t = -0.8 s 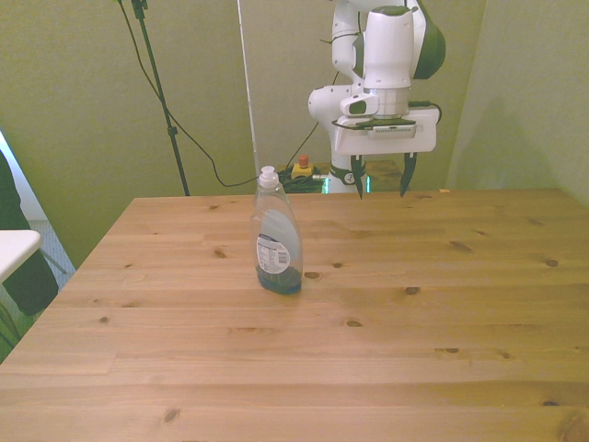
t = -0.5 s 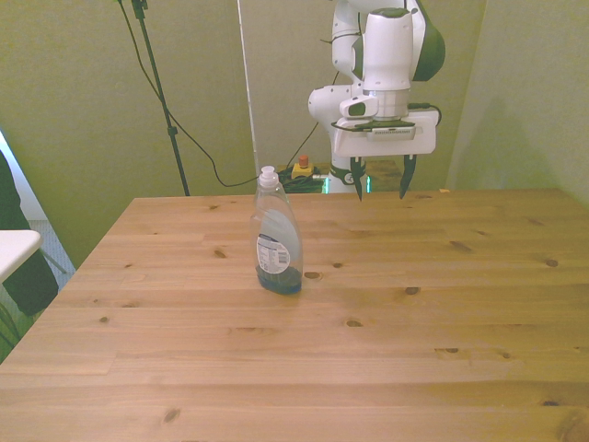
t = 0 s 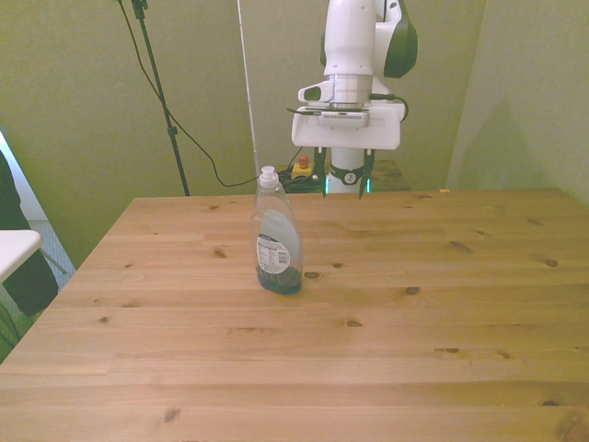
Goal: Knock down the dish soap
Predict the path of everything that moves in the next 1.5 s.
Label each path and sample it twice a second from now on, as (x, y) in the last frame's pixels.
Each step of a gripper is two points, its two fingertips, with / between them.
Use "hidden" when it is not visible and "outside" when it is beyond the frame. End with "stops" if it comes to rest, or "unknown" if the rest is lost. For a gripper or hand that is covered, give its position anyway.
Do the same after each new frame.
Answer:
clear dish soap bottle: (277, 238) (277, 238) (269, 255) (238, 323)
robot gripper: (325, 197)/(361, 199) (303, 208)/(321, 210) (278, 226)/(282, 226) (246, 259)/(249, 259)

